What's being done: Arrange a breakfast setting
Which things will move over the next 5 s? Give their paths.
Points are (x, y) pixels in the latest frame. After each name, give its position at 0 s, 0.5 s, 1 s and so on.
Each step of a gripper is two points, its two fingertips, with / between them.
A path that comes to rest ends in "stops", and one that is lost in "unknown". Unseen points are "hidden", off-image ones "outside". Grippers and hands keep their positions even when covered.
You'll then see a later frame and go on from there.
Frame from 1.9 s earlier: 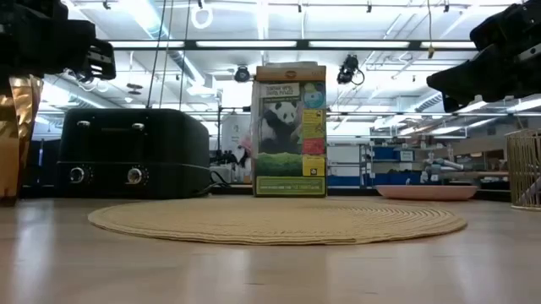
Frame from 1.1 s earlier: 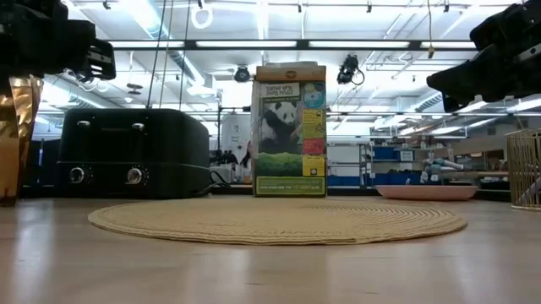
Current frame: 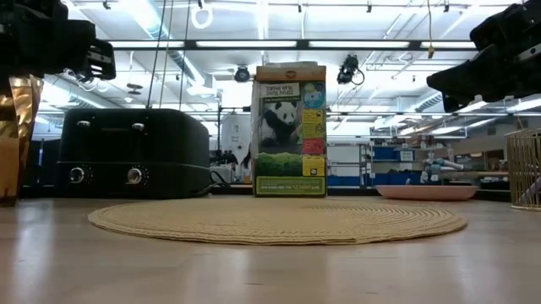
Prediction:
beige bowl: hidden hidden hidden hidden hidden hidden hidden hidden hidden (107, 59) (281, 80)
robot's left gripper: (93, 30)/(89, 28) outside outside outside outside outside outside outside outside outside (266, 66)/(265, 65)
robot's right gripper: (425, 82)/(423, 84) (423, 77)/(421, 78) (422, 69)/(420, 70) (423, 19)/(421, 22) outside outside outside/(382, 10) outside/(386, 5) outside outside outside/(450, 17)

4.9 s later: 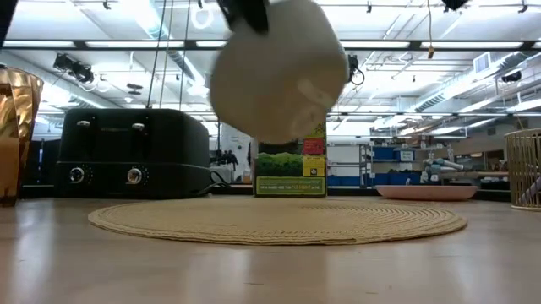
beige bowl: (279, 70) (291, 121) (280, 145) (270, 170) (265, 176) (265, 176) (268, 176) (273, 176) stops
robot's left gripper: (261, 40)/(261, 39) (248, 119)/(247, 119) (223, 147)/(221, 147) (225, 151)/(217, 152) (240, 122)/(227, 120) (290, 151)/(293, 151) (324, 153)/(331, 153) (298, 100)/(305, 94) outside outside (281, 48)/(287, 39)
robot's right gripper: outside/(451, 6) (472, 23)/(447, 40) (450, 21)/(427, 37) (438, 21)/(416, 41) (408, 7)/(388, 31) (409, 7)/(388, 31) outside/(392, 26) (405, 4)/(392, 26) (346, 17)/(346, 29) (308, 45)/(310, 49) (333, 15)/(330, 23)

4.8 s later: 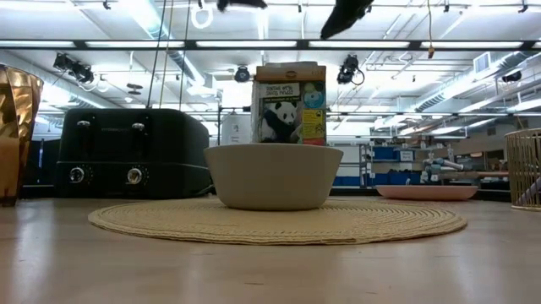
panda cereal box: (290, 131) (290, 131) (289, 129) (286, 107) (285, 77) (286, 46) (287, 15) (282, 4) (280, 0) stops
robot's left gripper: (270, 12)/(276, 0) (276, 73)/(281, 66) (277, 90)/(278, 89) (272, 68)/(272, 68) (264, 12)/(264, 12) outside outside outside outside outside outside
robot's right gripper: (321, 29)/(321, 35) (357, 3)/(351, 15) (352, 6)/(349, 21) (355, 44)/(354, 57) (337, 58)/(338, 70) (348, 30)/(341, 51) (366, 25)/(361, 51) (360, 29)/(356, 57) (341, 13)/(331, 41) outside/(316, 14) outside

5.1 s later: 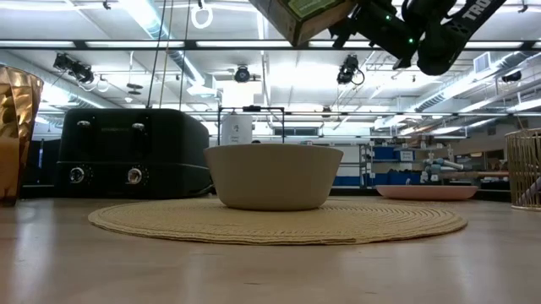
panda cereal box: (284, 0) (294, 0) (303, 0) (330, 3) (357, 5) (384, 19) (391, 45) (385, 61) (378, 64) (374, 64) (366, 63)
robot's left gripper: outside outside outside outside outside outside outside (223, 2)/outside stops
robot's right gripper: outside outside outside outside outside/(400, 6) outside/(421, 12) (448, 7)/(425, 36) (437, 20)/(417, 43) (432, 25)/(416, 45) (426, 18)/(409, 37) (420, 14)/(404, 30)

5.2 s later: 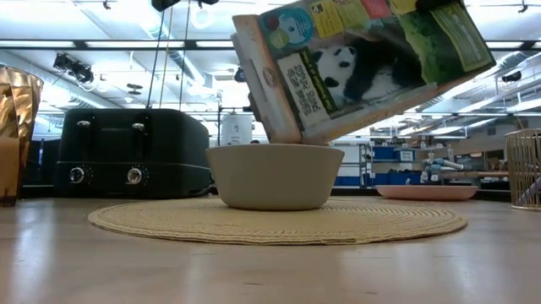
panda cereal box: (360, 63) (363, 69) (367, 60) (367, 53) (346, 69) (350, 73) (369, 69) (381, 63) (384, 57) (381, 51) (383, 55)
round cereal puff: hidden hidden hidden hidden hidden hidden hidden hidden hidden (354, 170) (366, 206)
round cereal puff: hidden hidden hidden hidden hidden hidden hidden hidden hidden (379, 196) (407, 199)
robot's left gripper: (216, 3)/outside (205, 10)/outside (205, 9)/outside (206, 9)/outside (210, 4)/outside (210, 4)/outside (206, 3)/outside outside outside outside outside
robot's right gripper: (416, 10)/(399, 26) (414, 12)/(398, 27) outside/(403, 8) outside/(408, 4) (400, 14)/(383, 27) (400, 13)/(383, 26) outside/(404, 13) (429, 3)/(411, 18) outside/(418, 13) outside/(416, 16) (444, 13)/(427, 31)

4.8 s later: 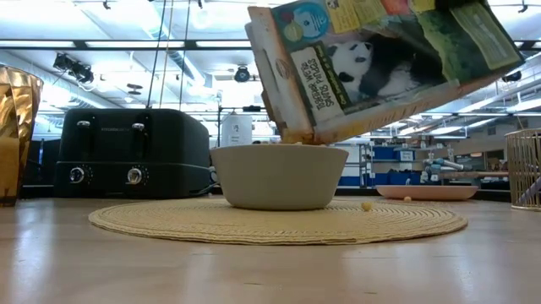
panda cereal box: (380, 56) (389, 53) (393, 19) hidden hidden hidden hidden hidden hidden hidden hidden
robot's right gripper: (436, 8)/(419, 26) (450, 22)/(433, 40) outside/(438, 19) outside outside outside outside outside outside outside outside

